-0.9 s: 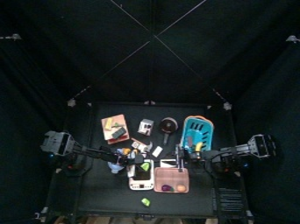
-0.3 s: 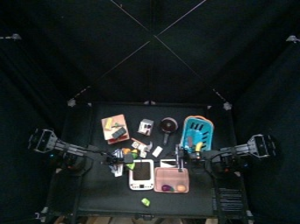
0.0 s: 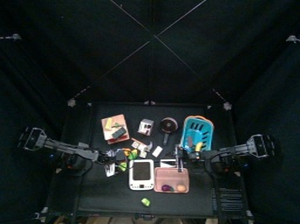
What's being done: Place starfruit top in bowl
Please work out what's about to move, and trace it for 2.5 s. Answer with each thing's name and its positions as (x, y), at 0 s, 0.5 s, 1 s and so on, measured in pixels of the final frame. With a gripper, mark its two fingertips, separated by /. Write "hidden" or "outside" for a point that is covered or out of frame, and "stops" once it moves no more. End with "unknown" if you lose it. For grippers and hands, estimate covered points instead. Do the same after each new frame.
green starfruit top: (122, 166) (112, 167) (113, 164) (114, 162) (115, 163) (116, 165)
robot's left gripper: (122, 165)/(122, 173) (112, 163)/(113, 171) (112, 161)/(113, 169) (113, 158)/(114, 166) stops

